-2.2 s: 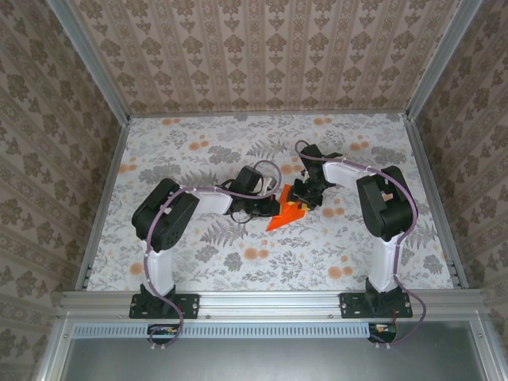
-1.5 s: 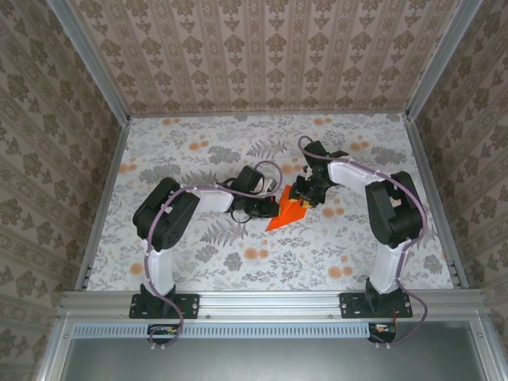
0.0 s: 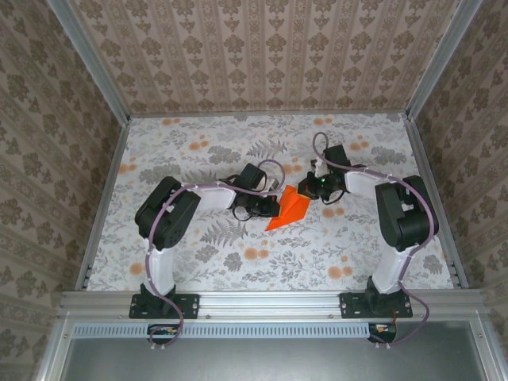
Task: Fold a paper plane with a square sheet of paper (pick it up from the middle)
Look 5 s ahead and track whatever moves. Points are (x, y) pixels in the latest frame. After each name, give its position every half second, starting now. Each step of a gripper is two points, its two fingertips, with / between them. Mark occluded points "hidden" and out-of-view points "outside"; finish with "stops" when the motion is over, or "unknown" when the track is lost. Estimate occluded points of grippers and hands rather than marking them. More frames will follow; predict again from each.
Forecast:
robot's left gripper: (278, 215)/(278, 215) (278, 215)/(278, 215) (278, 216)/(278, 216) (277, 216)/(277, 216) (276, 218)/(276, 218) (279, 211)/(282, 211) (281, 216)/(283, 215) (274, 222)/(277, 221) (271, 224)/(273, 222) (270, 224)/(271, 223) (270, 226)/(270, 226)
robot's right gripper: (297, 193)/(297, 193) (285, 207)/(285, 207) (299, 195)/(299, 195) (311, 186)/(311, 186) (287, 204)/(288, 204) stops

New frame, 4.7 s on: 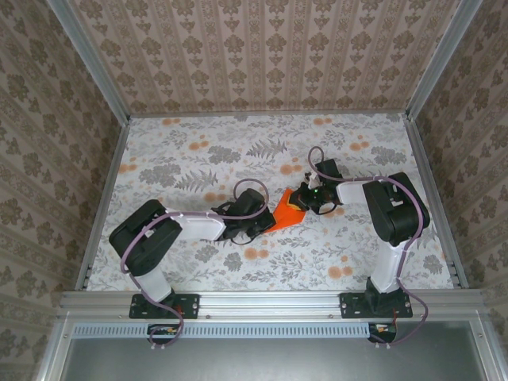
robot's left gripper: (273, 222)/(273, 222) (269, 226)/(270, 226) (265, 228)/(265, 228) (264, 220)/(264, 220) (271, 222)/(271, 222) (270, 223)/(270, 223) (269, 223)/(270, 223) (269, 224)/(269, 223) (269, 224)/(269, 224) (268, 215)/(275, 211) (253, 198)/(272, 192)
robot's right gripper: (289, 205)/(289, 205) (289, 205)/(289, 205) (289, 205)/(289, 205) (289, 205)/(289, 205) (289, 205)/(289, 205) (288, 202)/(290, 204) (276, 215)/(277, 215) (284, 209)/(284, 209) (305, 189)/(306, 189) (310, 181)/(315, 186) (294, 203)/(301, 211)

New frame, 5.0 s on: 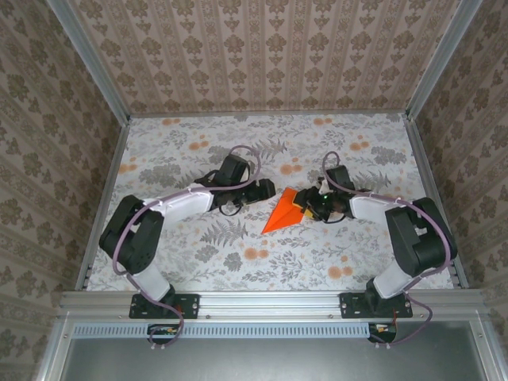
orange folded paper: (287, 210) (285, 210) (282, 208) (275, 196) (268, 175) (268, 165) (267, 171) (249, 175) (236, 184) (238, 195) (238, 197)
robot's left gripper: (253, 198)/(272, 192) (235, 201)/(257, 194) (234, 205)/(256, 197) (236, 206)/(256, 197) (248, 194)/(261, 183) (260, 183)/(267, 173) (262, 179)/(264, 177) (247, 183)/(247, 183) (225, 186)/(226, 187) (239, 193)/(259, 199) (193, 196)/(218, 186)
robot's right gripper: (294, 203)/(302, 211) (287, 204)/(294, 210) (281, 198)/(285, 204) (279, 202)/(279, 203) (271, 163)/(271, 164) (269, 159)/(269, 160) (269, 163)/(269, 166) (289, 165)/(299, 173) (303, 176)/(317, 183) (312, 182)/(325, 190) (250, 205)/(258, 206)

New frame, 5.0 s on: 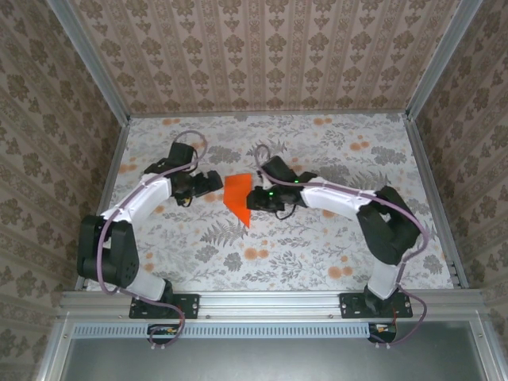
orange folded paper: (238, 197) (239, 199) (257, 203) (257, 202) (258, 201) (259, 201) (259, 201) (264, 200) stops
robot's left gripper: (193, 196)/(217, 186) (184, 201)/(207, 187) (192, 203)/(214, 189) (218, 211)/(236, 199) (236, 217)/(246, 209) (243, 212)/(250, 207) (247, 211)/(253, 206) (254, 204)/(257, 201) stops
robot's right gripper: (249, 205)/(257, 207) (240, 220)/(247, 219) (265, 222)/(274, 219) (257, 210)/(267, 212) (263, 210)/(272, 213) (265, 208)/(271, 213) (265, 208)/(271, 212) (267, 207)/(276, 212) (268, 205)/(282, 202) (265, 219)/(280, 211) (266, 214)/(276, 207)

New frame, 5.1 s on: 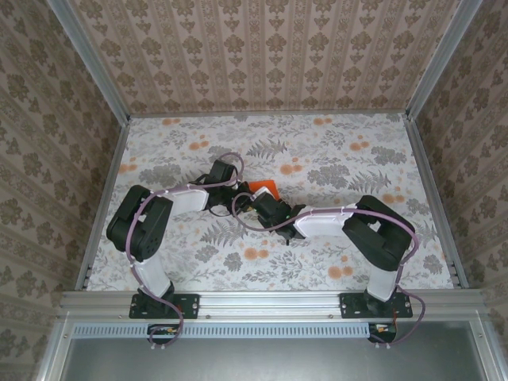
orange folded paper: (266, 200) (265, 201) (263, 199) (264, 202) (263, 205) (261, 206) stops
robot's left gripper: (258, 204)/(258, 204) (249, 204)/(253, 199) (229, 198)/(236, 189) (239, 205)/(247, 198) (250, 205)/(255, 200) (254, 201)/(257, 199) (255, 203)/(257, 201) (254, 206)/(256, 205) stops
robot's right gripper: (267, 214)/(276, 207) (269, 212)/(271, 210) (268, 208)/(270, 207) (269, 212)/(272, 210) (267, 213)/(269, 213) (262, 214)/(263, 214) (259, 215)/(261, 215) (259, 217)/(264, 216) (258, 219)/(268, 215) (259, 220)/(266, 216) (259, 220)/(264, 218)

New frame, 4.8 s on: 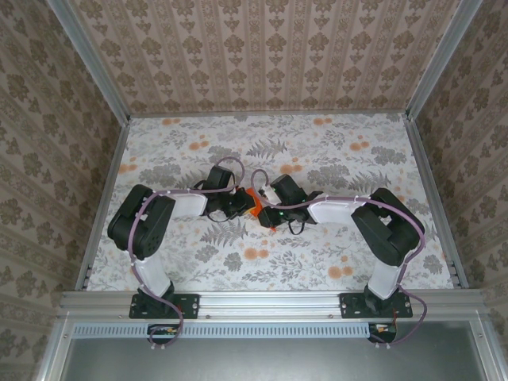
robot's right gripper: (260, 219)/(265, 217) (259, 220)/(263, 218) (259, 220)/(260, 220) (259, 221)/(260, 221) (259, 220)/(259, 220) (259, 220)/(259, 220) (258, 220)/(259, 220) (258, 222)/(261, 222) (263, 226)/(264, 226) stops

